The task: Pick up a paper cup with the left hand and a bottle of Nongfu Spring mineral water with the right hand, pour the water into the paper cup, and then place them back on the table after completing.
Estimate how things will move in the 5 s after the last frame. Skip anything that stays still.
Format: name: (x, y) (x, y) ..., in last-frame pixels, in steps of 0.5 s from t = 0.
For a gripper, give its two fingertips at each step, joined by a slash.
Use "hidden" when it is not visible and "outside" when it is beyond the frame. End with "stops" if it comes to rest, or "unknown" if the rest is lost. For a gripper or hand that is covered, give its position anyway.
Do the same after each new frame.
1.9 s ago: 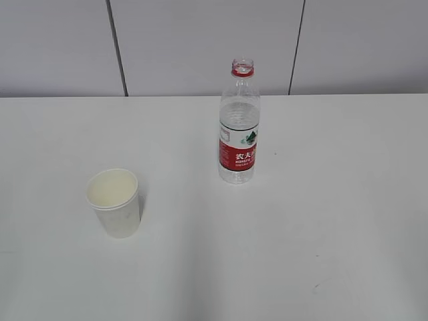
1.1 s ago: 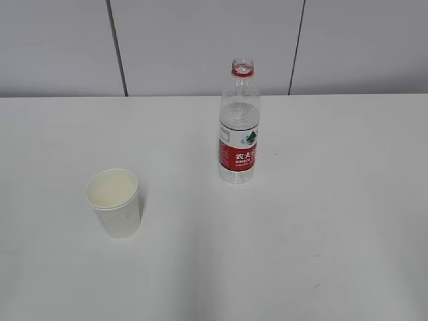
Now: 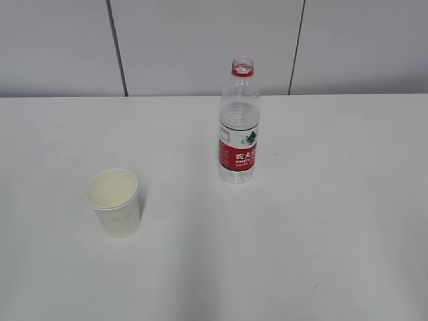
robot's left gripper: outside outside outside outside outside outside outside/(24, 124) outside/(29, 168) (36, 186)/(68, 195) (58, 197)/(88, 209) (83, 205)/(115, 220)
robot's right gripper: outside outside outside outside outside outside outside (385, 145)/outside (347, 135)/(387, 113) (321, 131)/(358, 109) (319, 125)/(356, 104)

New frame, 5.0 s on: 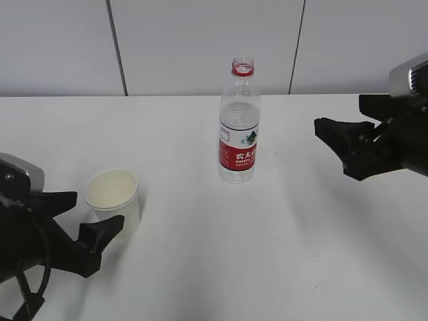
robot's left gripper: (83, 205)/(115, 220) (89, 218)/(121, 232) (100, 211)/(131, 223) (115, 199)/(143, 212) (119, 200)/(140, 210) (120, 201)/(141, 211) (120, 201)/(141, 211) (119, 201)/(141, 211) (119, 200)/(140, 210) (118, 200)/(140, 210) (115, 203)/(137, 213)
robot's right gripper: (319, 125)/(356, 104) (319, 125)/(356, 104) (318, 128)/(354, 107) (318, 128)/(354, 107) (316, 125)/(352, 104) (276, 125)/(306, 105) (246, 151)/(272, 133) (236, 146)/(260, 130) (227, 145)/(250, 129) (224, 140)/(245, 127) (226, 142)/(242, 128)

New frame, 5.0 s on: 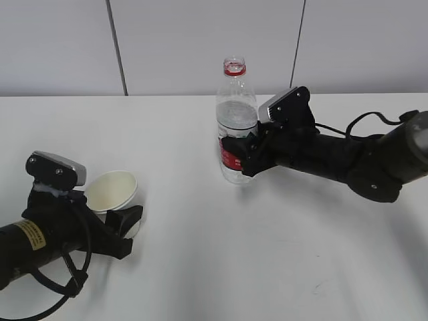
white paper cup: (114, 205) (124, 197) (134, 190) (139, 165) (169, 164) (170, 154) (182, 160) (187, 165) (189, 166) (192, 169) (194, 172)
clear water bottle with red label: (237, 125) (240, 114) (242, 103) (241, 87) (239, 78) (237, 86) (237, 88) (239, 93) (241, 97) (244, 97) (243, 92)
robot's left gripper: (115, 203)/(137, 213) (117, 178)/(139, 189) (141, 193)/(160, 206) (142, 157)/(162, 170) (171, 158)/(190, 174) (175, 149)/(195, 163) (188, 161)/(207, 175) (195, 158)/(214, 172) (194, 160)/(213, 174) (196, 162)/(214, 177) (200, 167)/(216, 185)
robot's right gripper: (226, 142)/(242, 128) (234, 122)/(250, 106) (234, 124)/(248, 103) (238, 109)/(249, 85) (239, 99)/(245, 71) (242, 107)/(243, 77) (244, 107)/(242, 77) (246, 113)/(242, 83) (248, 112)/(243, 83) (250, 111)/(241, 83) (252, 95)/(243, 67)

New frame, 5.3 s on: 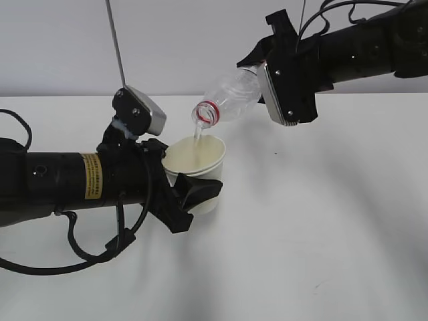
white paper cup: (195, 174) (198, 173) (198, 173) (198, 174) (196, 176) (196, 177) (195, 179) (194, 182) stops
robot's left gripper: (200, 168)/(217, 185) (204, 166)/(220, 184) (204, 166)/(220, 184) (204, 166)/(220, 184) (202, 171)/(218, 188) (202, 172)/(218, 189) (200, 174)/(215, 191) (200, 174)/(215, 192) (201, 177)/(216, 195) stops

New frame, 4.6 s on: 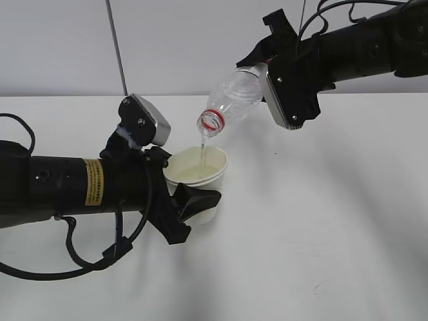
white paper cup: (196, 185) (195, 183) (186, 175) (152, 152) (135, 141) (133, 153) (136, 169) (140, 174) stops
clear water bottle with red label: (244, 89) (243, 85) (239, 78) (228, 72) (220, 74) (218, 88) (228, 110) (231, 116) (232, 119) (232, 123) (229, 128)
robot's left gripper: (201, 177)/(216, 195) (201, 177)/(216, 195) (193, 168)/(208, 184) (154, 147)/(171, 160) (139, 137)/(157, 145) (138, 152)/(155, 159) (140, 163)/(156, 171) (145, 171)/(161, 181) (141, 168)/(163, 181) (143, 165)/(165, 178) (142, 165)/(166, 179)
robot's right gripper: (253, 93)/(242, 66) (253, 93)/(242, 66) (249, 95)/(246, 65) (230, 100)/(240, 78) (212, 98)/(226, 83) (207, 105)/(222, 92) (217, 133)/(232, 121) (218, 134)/(233, 121) (220, 137)/(235, 124) (219, 144)/(233, 131) (214, 151)/(233, 131)

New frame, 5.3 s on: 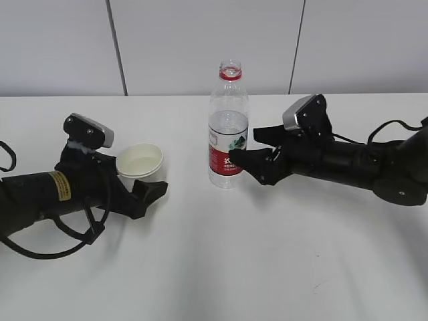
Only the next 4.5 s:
robot's left gripper: (137, 170)/(161, 185) (111, 184)/(137, 198) (62, 180)/(91, 190) (37, 145)/(68, 155) (11, 142)/(45, 151) outside/(36, 163) (2, 157)/(37, 165) outside outside outside
robot's right gripper: (233, 156)/(252, 137) (250, 160)/(269, 142) (283, 138)/(306, 127) (302, 116)/(327, 110) (328, 98)/(356, 93) (315, 77)/(340, 80) (351, 70)/(382, 64) stops

